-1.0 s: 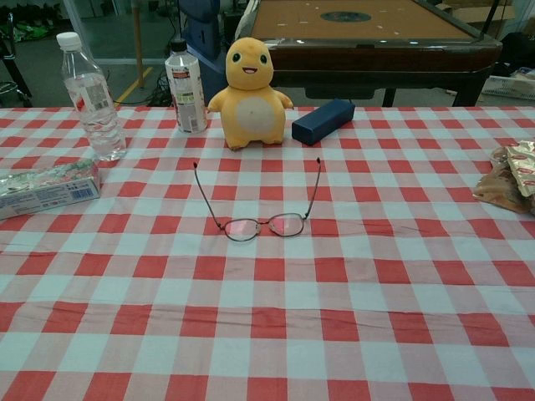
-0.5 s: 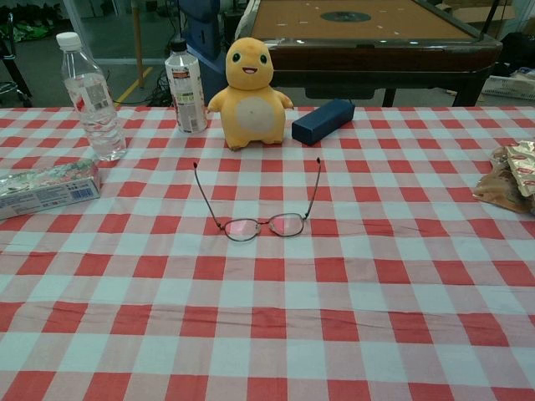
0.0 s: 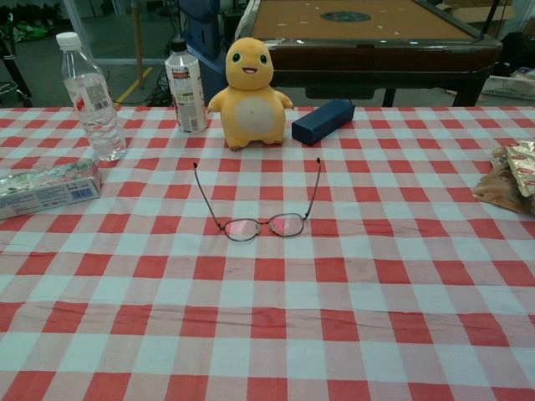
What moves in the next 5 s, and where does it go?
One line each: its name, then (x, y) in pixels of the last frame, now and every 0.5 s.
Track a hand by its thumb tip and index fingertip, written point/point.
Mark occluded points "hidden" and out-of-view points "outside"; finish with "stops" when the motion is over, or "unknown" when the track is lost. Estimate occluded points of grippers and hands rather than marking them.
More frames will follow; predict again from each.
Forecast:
thin-framed eyeglasses: (260, 209) (260, 209) (260, 209) (260, 209) (262, 214) (274, 228) (280, 231) stops
five-fingered robot hand: outside (501, 140)/(425, 109) (405, 163)/(342, 137) (370, 178)/(313, 155) (329, 208)/(277, 184) (304, 241)/(256, 222) (304, 264)/(256, 247) (308, 256)/(259, 237) (348, 179)/(293, 155) (358, 181)/(283, 152) (329, 217)/(266, 193)

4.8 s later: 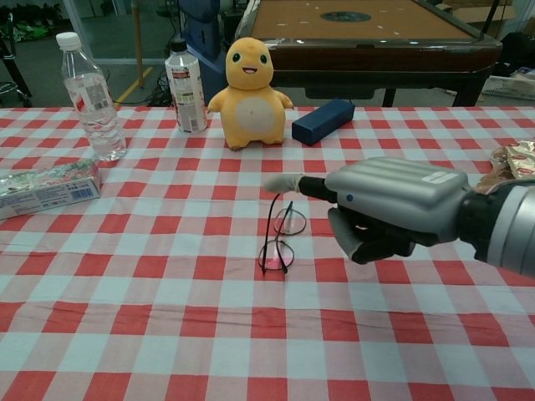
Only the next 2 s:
five-fingered robot hand: (333, 211)/(266, 185) (322, 225)/(267, 204) (315, 231)/(271, 213) (314, 240)/(271, 221) (330, 211)/(285, 190)

